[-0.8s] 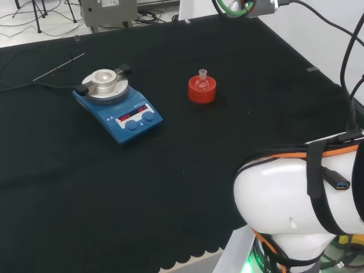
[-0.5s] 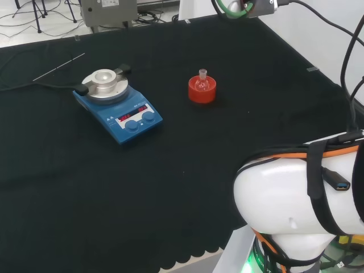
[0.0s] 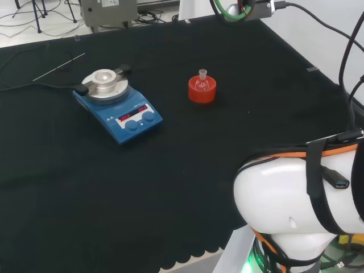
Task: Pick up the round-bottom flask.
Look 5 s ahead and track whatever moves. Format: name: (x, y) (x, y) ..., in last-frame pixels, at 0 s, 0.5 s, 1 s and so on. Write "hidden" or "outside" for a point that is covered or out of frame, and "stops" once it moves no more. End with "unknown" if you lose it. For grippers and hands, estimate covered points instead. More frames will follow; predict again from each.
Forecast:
robot's hand: outside outside (183, 1) (183, 23) (192, 25) (192, 31) (192, 40) (197, 50) (203, 59) (207, 63) (207, 66)

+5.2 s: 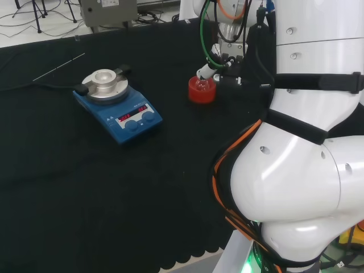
robot's hand: (208, 67) (207, 71) (206, 73) (205, 76) (209, 77) (204, 75) (202, 72) (201, 72) (198, 73) (198, 78) (200, 71)

